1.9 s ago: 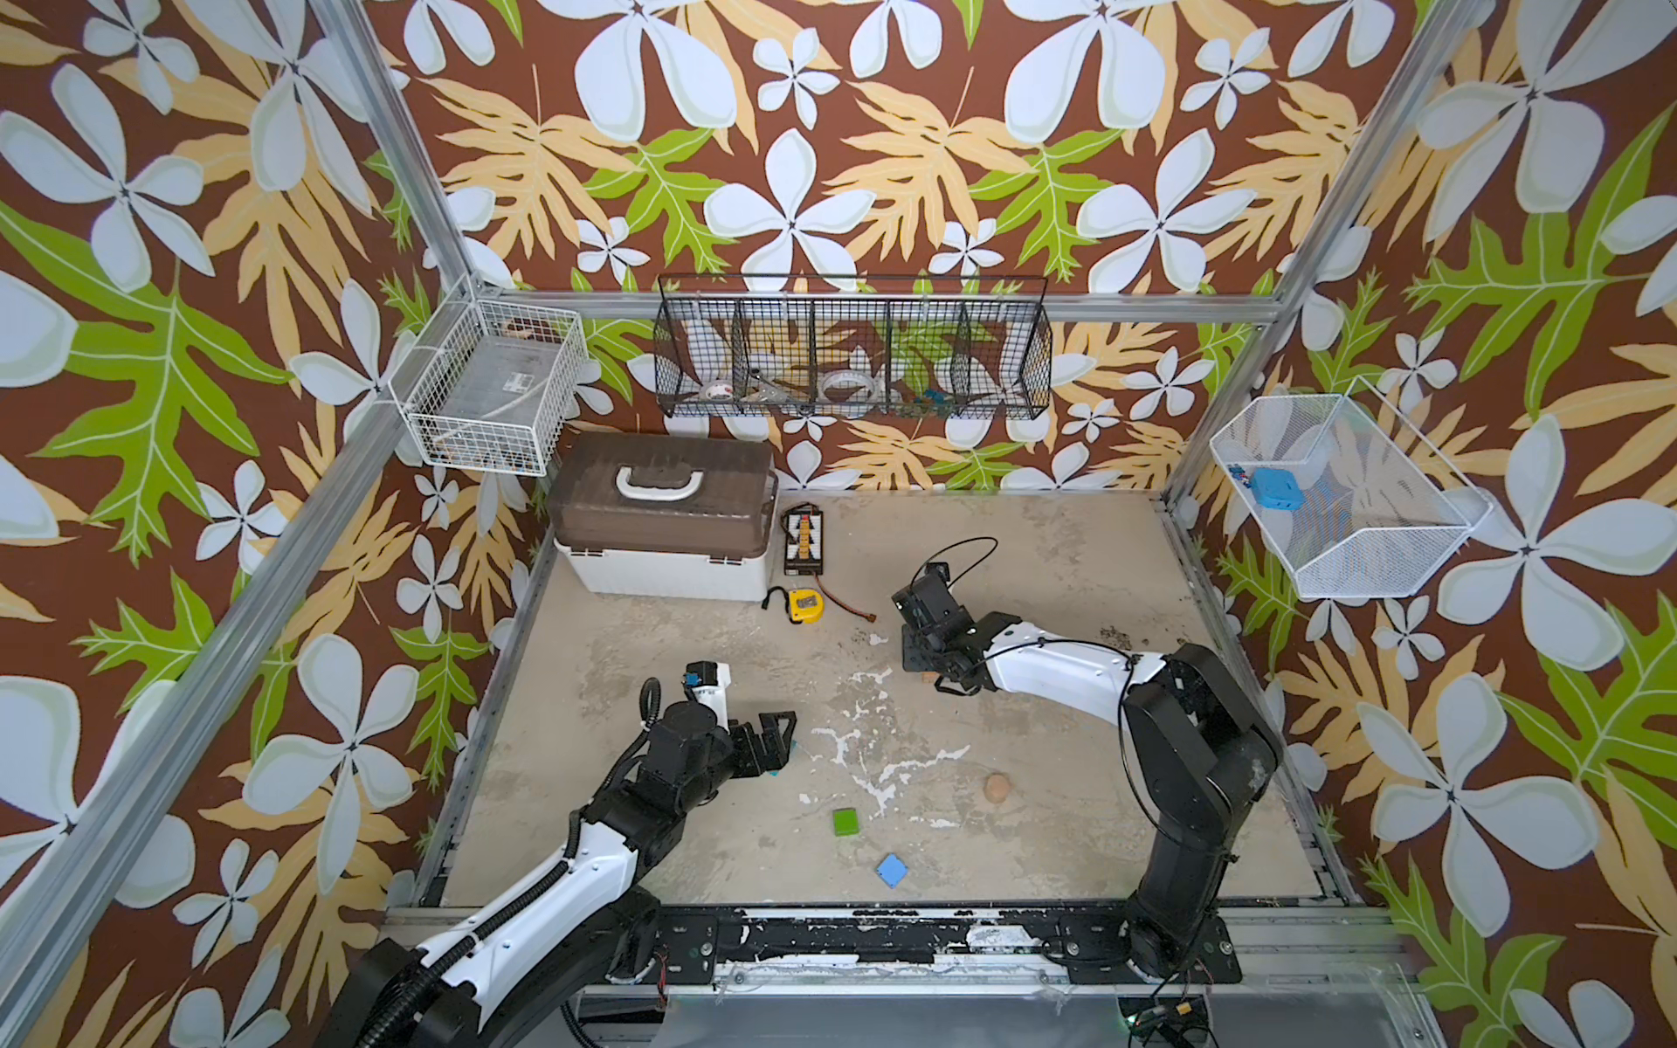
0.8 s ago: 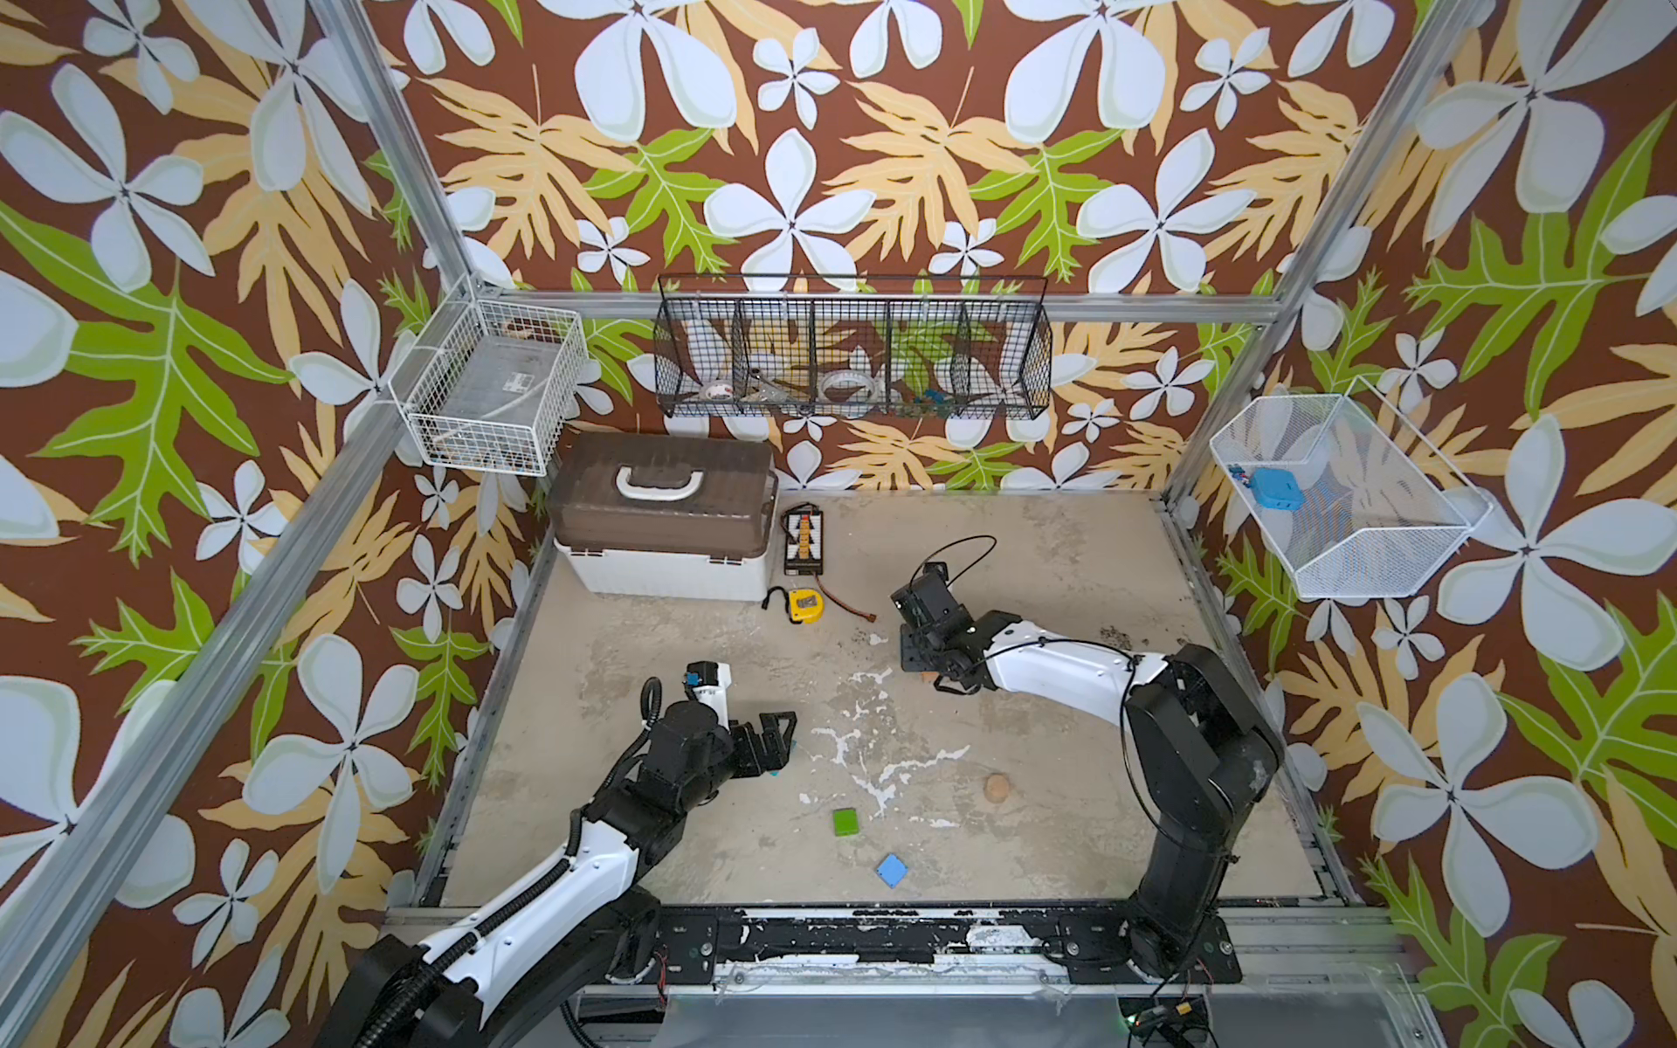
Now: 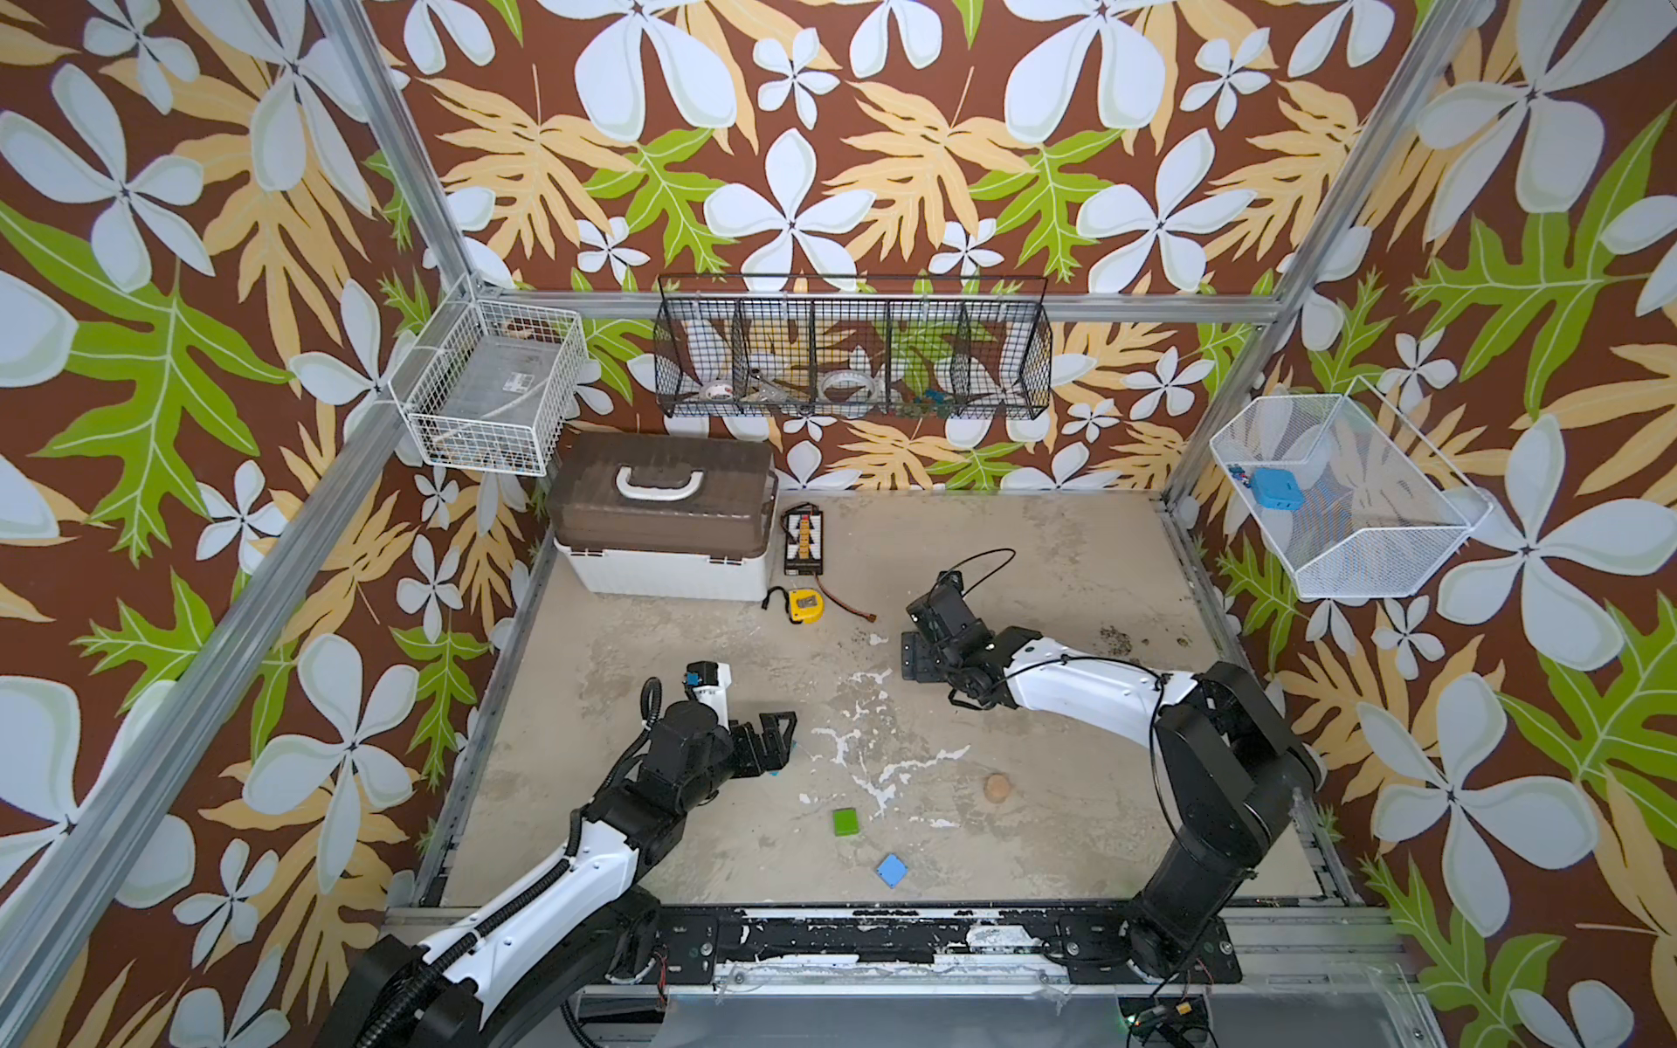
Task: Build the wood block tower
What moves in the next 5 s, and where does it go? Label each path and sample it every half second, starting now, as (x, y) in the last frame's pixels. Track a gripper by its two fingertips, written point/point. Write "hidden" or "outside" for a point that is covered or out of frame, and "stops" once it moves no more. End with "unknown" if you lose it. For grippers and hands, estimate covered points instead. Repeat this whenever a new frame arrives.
robot's right gripper: (911, 649)/(966, 648) (913, 649)/(963, 647) (912, 646)/(957, 644) (916, 644)/(951, 643) (917, 645)/(951, 643) (917, 648)/(953, 646) (914, 650)/(956, 648) (943, 668)/(986, 668) (957, 691)/(991, 692) (947, 678)/(980, 679) (948, 676)/(980, 677)

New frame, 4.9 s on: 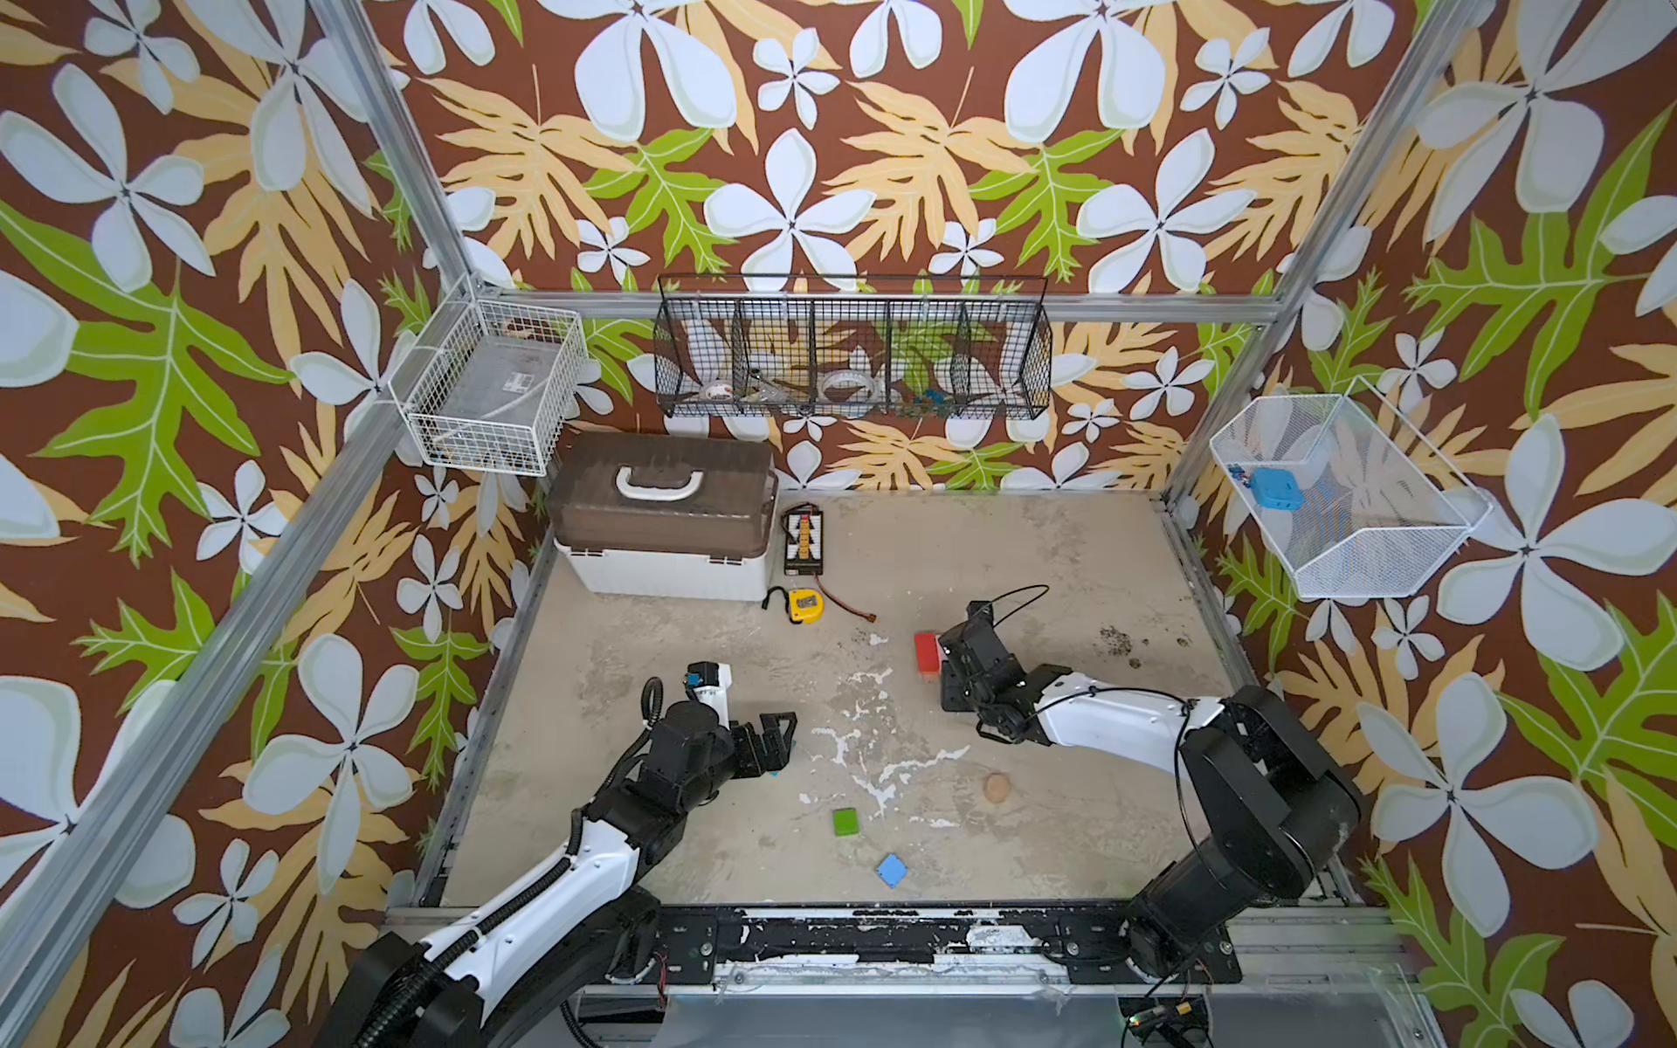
robot's left gripper: (740, 725)/(794, 718) (740, 725)/(794, 718) (740, 725)/(794, 718) (740, 725)/(795, 718) (741, 725)/(795, 718) (741, 725)/(795, 718) (741, 725)/(795, 718) (741, 725)/(795, 719) (742, 722)/(797, 715) (738, 684)/(776, 663) (731, 693)/(770, 658)
robot's right gripper: (948, 676)/(980, 676) (952, 675)/(983, 675) (916, 644)/(971, 646) (909, 642)/(961, 643) (910, 641)/(956, 642) (914, 641)/(951, 641) (915, 645)/(957, 645) (917, 646)/(959, 645) (917, 645)/(960, 644) (906, 693)/(958, 686) (833, 800)/(879, 776)

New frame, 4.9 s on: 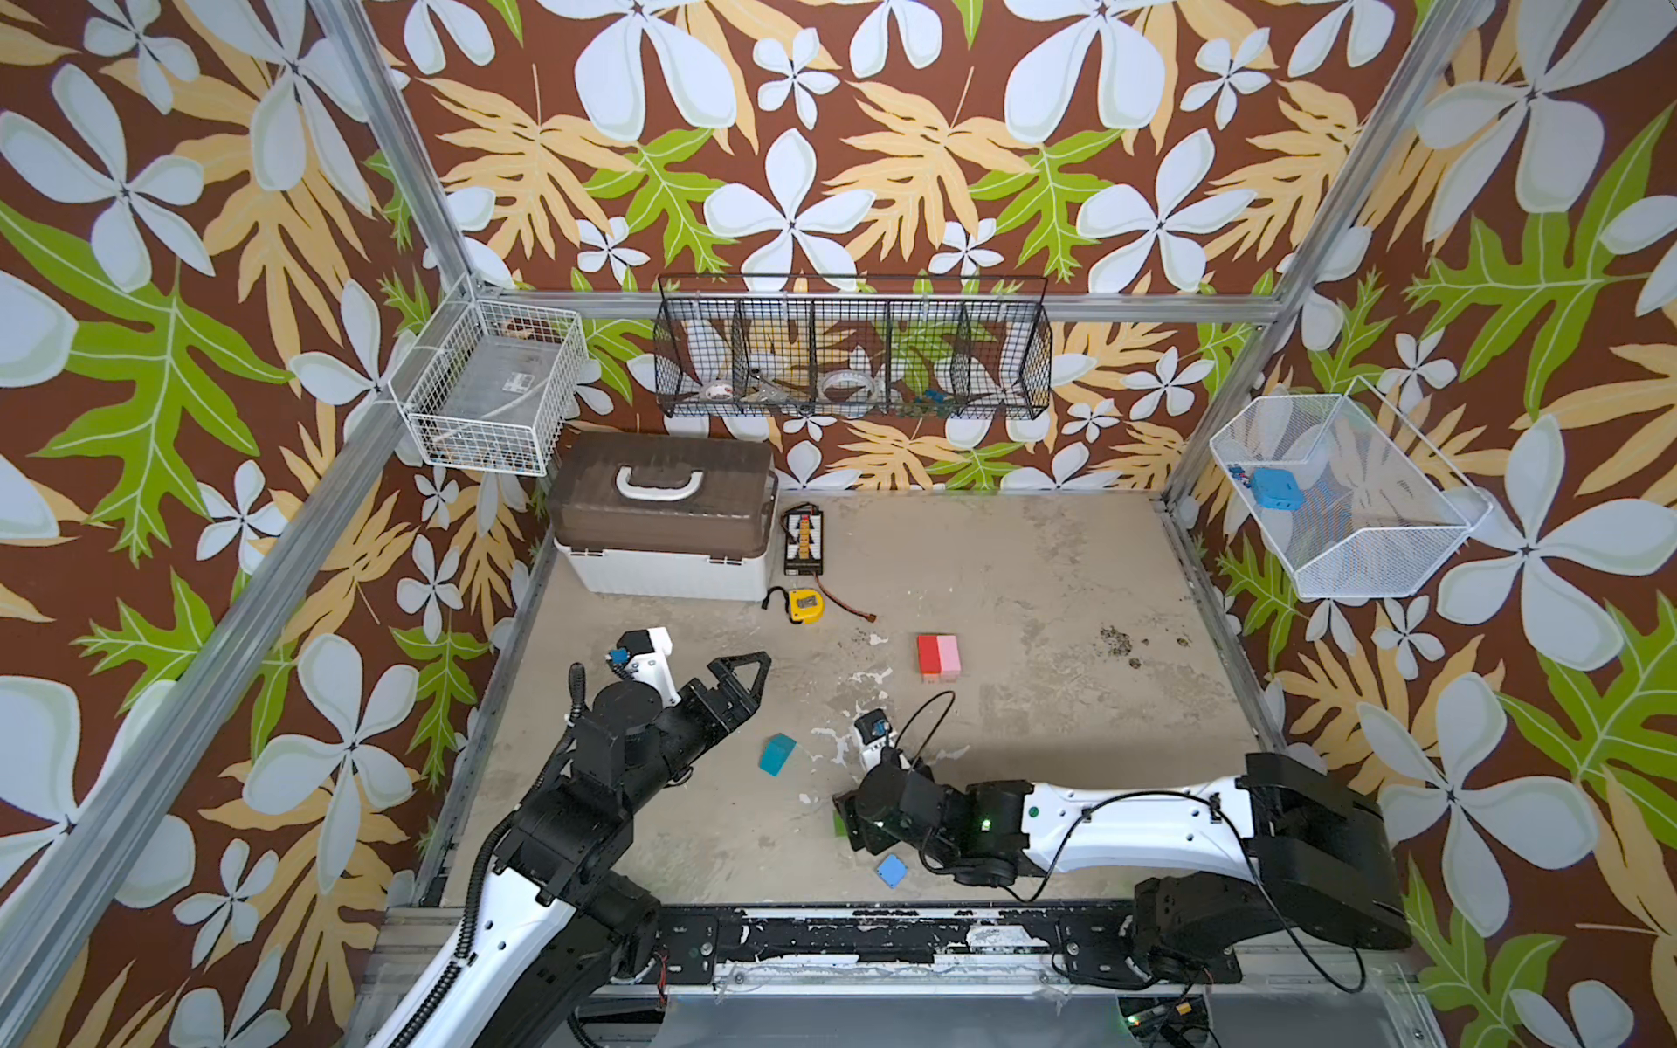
robot's left gripper: (730, 693)/(769, 659) (744, 706)/(783, 668) (728, 685)/(788, 673) (758, 725)/(813, 725) stops
robot's right gripper: (837, 798)/(883, 773) (825, 822)/(865, 798) (832, 817)/(860, 801) (832, 828)/(863, 811) (838, 823)/(868, 809) (851, 822)/(881, 809) (847, 817)/(870, 807) (886, 755)/(904, 750) (952, 668)/(970, 669) (929, 646)/(946, 645) (929, 647)/(946, 646)

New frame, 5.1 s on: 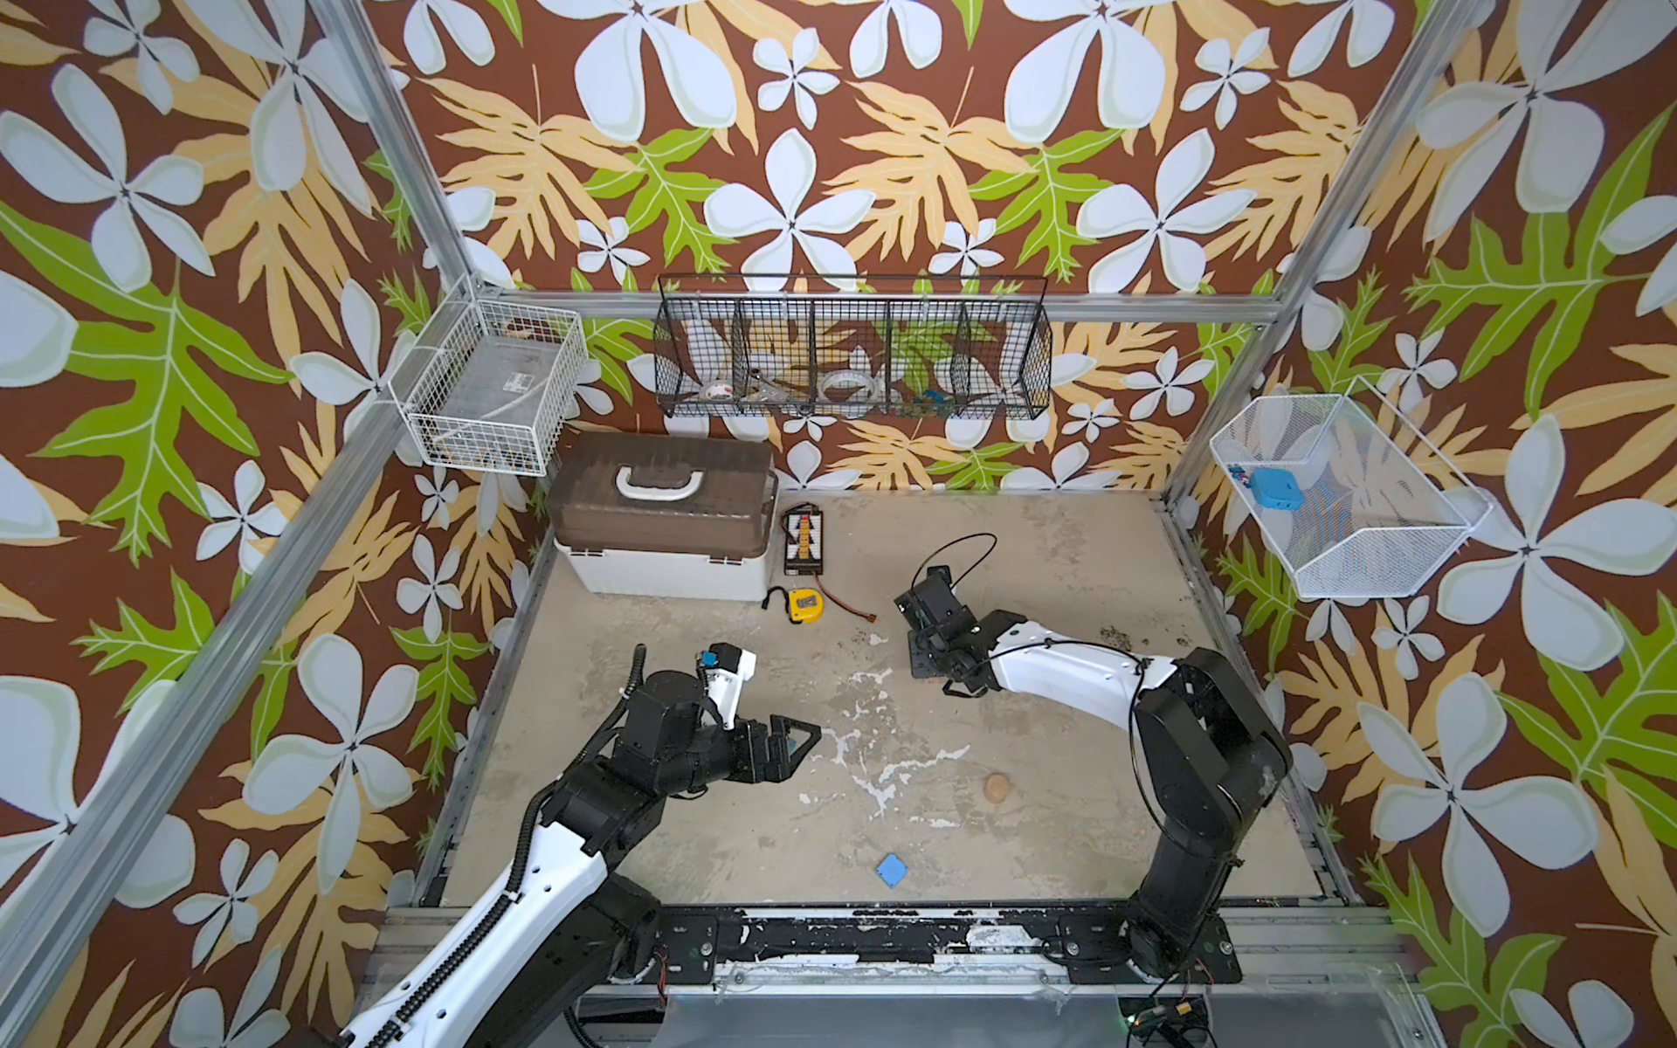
robot's right gripper: (929, 647)/(946, 646) (929, 647)/(946, 646) (929, 648)/(950, 646) (925, 648)/(948, 646) (926, 647)/(950, 645) (928, 648)/(951, 647) (926, 645)/(954, 644) (941, 682)/(983, 681) (968, 755)/(1011, 756) (978, 777)/(1015, 777) (983, 787)/(1007, 786)

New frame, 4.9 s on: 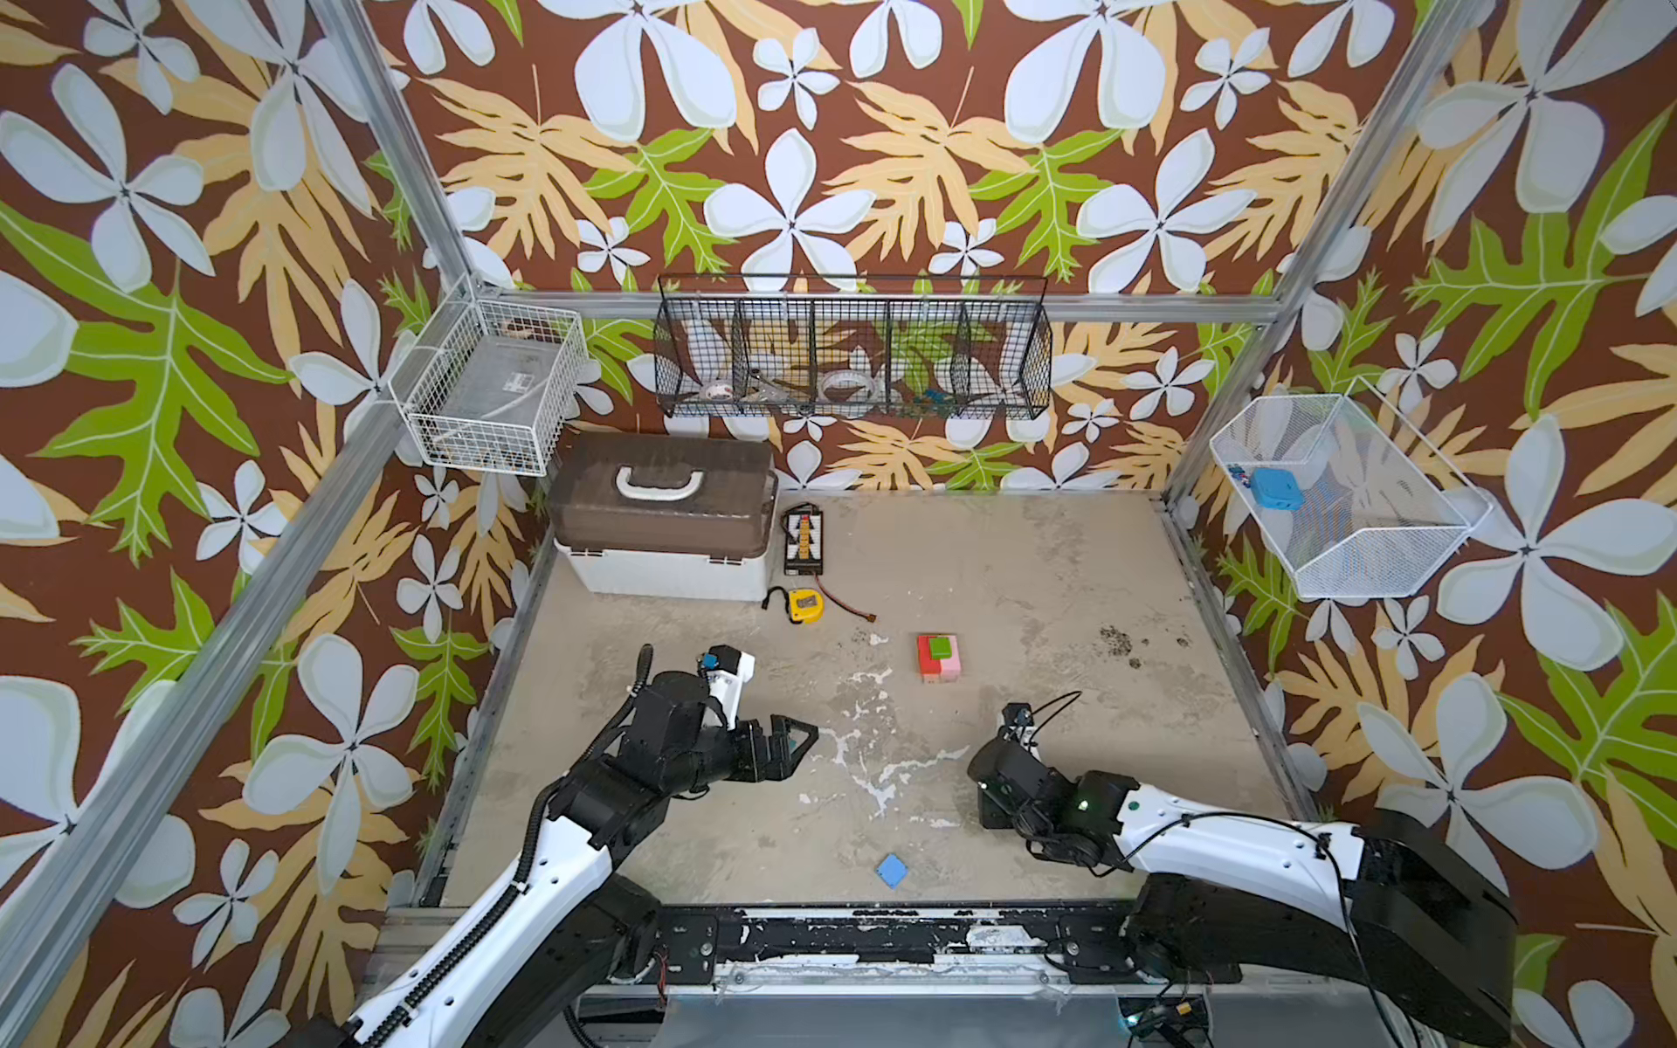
robot's right gripper: (981, 785)/(1009, 785) (983, 785)/(1000, 785) (979, 647)/(999, 646) (976, 621)/(994, 620) (939, 634)/(955, 630) stops

